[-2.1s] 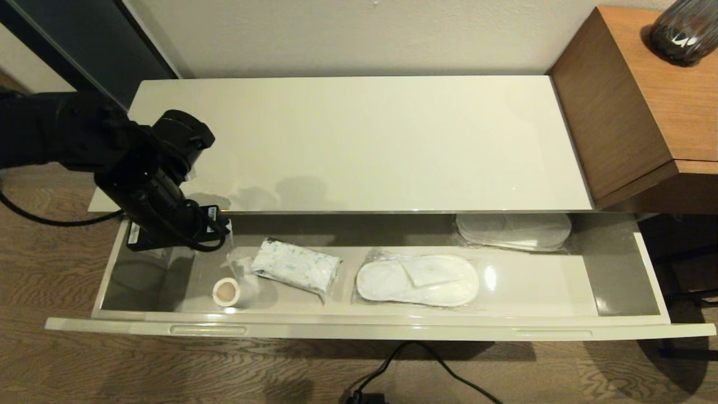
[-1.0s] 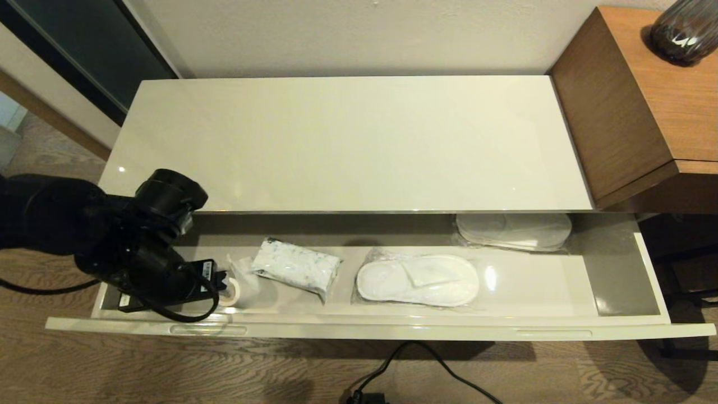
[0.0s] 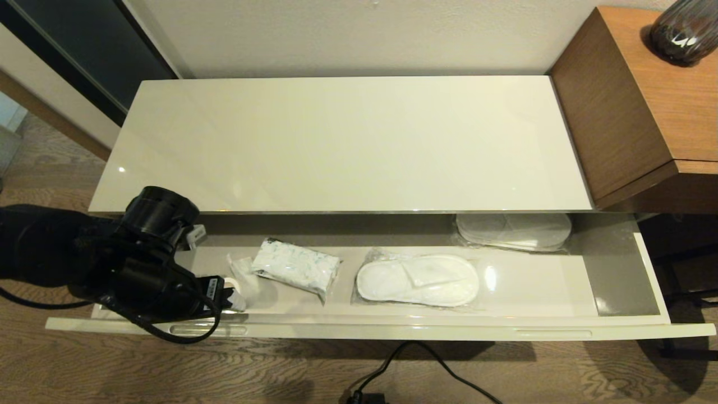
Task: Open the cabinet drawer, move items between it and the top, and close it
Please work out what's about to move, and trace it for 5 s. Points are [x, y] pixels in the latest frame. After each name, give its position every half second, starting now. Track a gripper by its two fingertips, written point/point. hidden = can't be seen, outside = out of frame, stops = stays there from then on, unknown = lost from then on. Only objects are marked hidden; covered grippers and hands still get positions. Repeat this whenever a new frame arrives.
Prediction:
white cabinet drawer: [379, 278] [379, 279] [379, 279] [379, 280] [379, 294] [379, 307] stops
white paper roll: [236, 286] [236, 287] [236, 287] [235, 289] [232, 307] [229, 324] stops
robot's left gripper: [183, 315]/[243, 309] [185, 323]/[244, 318] [188, 309]/[247, 303] [192, 319]/[250, 313] [178, 358]/[241, 353] [174, 381]/[239, 376] [194, 355]/[254, 341] [204, 347]/[260, 332] [198, 335]/[254, 320] [195, 340]/[250, 322] [188, 335]/[242, 314]

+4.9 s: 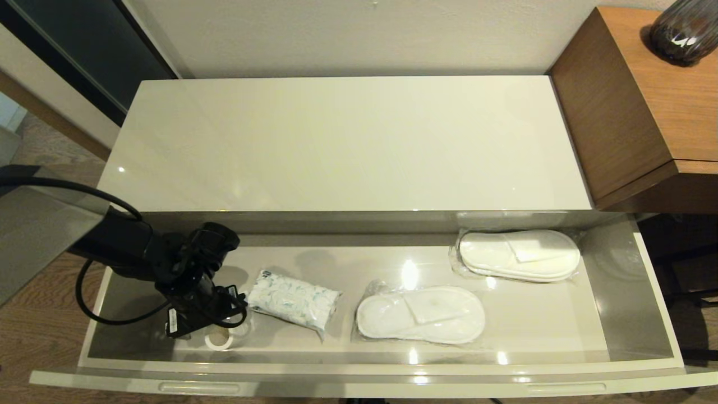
robot's left gripper: [190, 335]/[243, 314] [185, 335]/[239, 314] [191, 335]/[243, 313] [205, 338]/[255, 314] [210, 344]/[259, 321] [212, 341]/[260, 317] stops

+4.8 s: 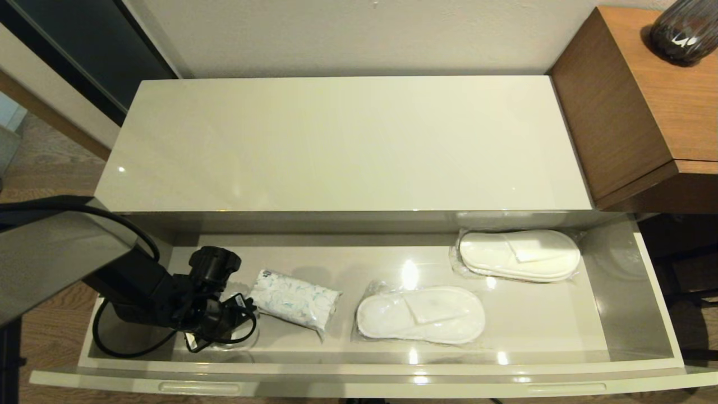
white paper roll: [229, 324] [229, 324] [229, 324] [228, 324] [226, 322] [219, 309] [208, 283] [187, 248] [170, 218] [173, 187] [187, 185]
robot's left gripper: [210, 340]/[255, 312] [209, 348]/[254, 319] [220, 343]/[244, 327] [222, 343]/[243, 329] [222, 340]/[242, 325] [216, 326]/[238, 312] [203, 294]/[227, 282] [172, 262]/[201, 255] [151, 247]/[183, 240] [157, 196]/[188, 195] [182, 208]/[208, 208]

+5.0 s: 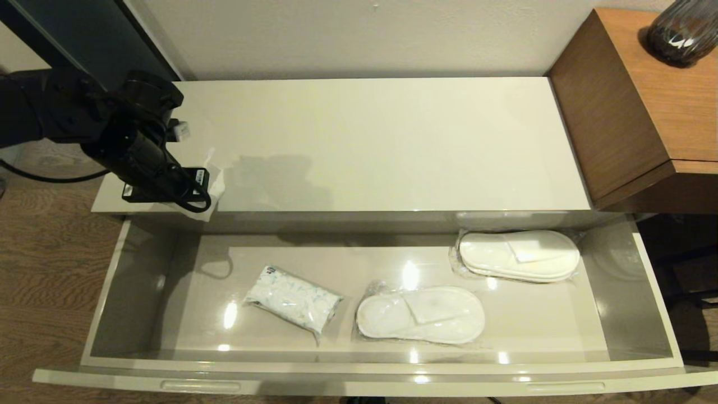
white paper roll: [187, 185] [189, 180] [191, 174] [193, 170] [191, 175] [189, 180] [188, 183] [186, 182] [182, 174] [178, 161] [170, 156]
robot's left gripper: [182, 208]/[208, 208] [188, 203]/[213, 203] [185, 190]/[211, 190] [188, 186]/[213, 187] [187, 203]/[213, 202] [183, 203]/[209, 203] [169, 195]/[196, 196] [168, 198]/[195, 199] [171, 194]/[199, 195] [176, 188]/[203, 188] [168, 184]/[194, 181]

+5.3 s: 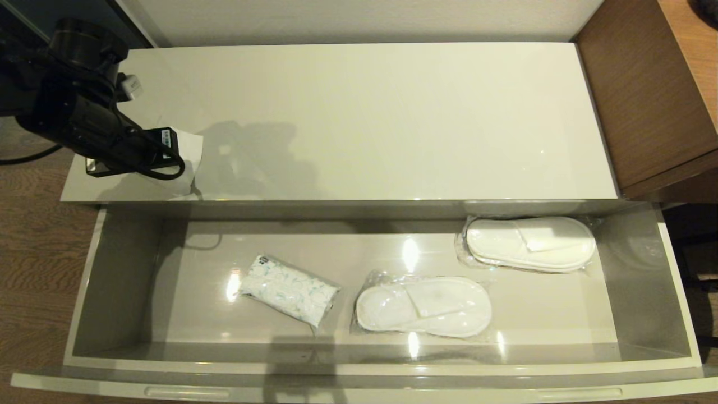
robot's left gripper: [160, 188]/[186, 184] [154, 193]/[196, 187] [154, 186]/[205, 178] [147, 171]/[204, 163] [136, 158]/[197, 151] [126, 146]/[191, 140] [103, 130]/[175, 127] [79, 105]/[159, 110] [83, 85]/[164, 104] [100, 91]/[134, 100] [96, 143]/[100, 144]

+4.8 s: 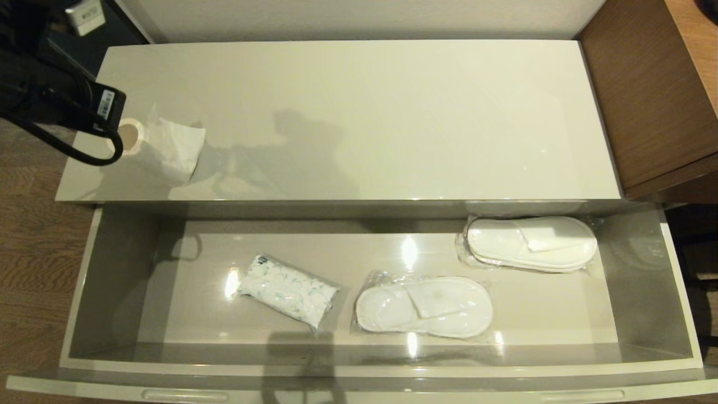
robot's left gripper: [107, 113]/[110, 114] [74, 164]/[78, 165] [67, 201]/[71, 201] outside outside outside outside outside outside outside outside

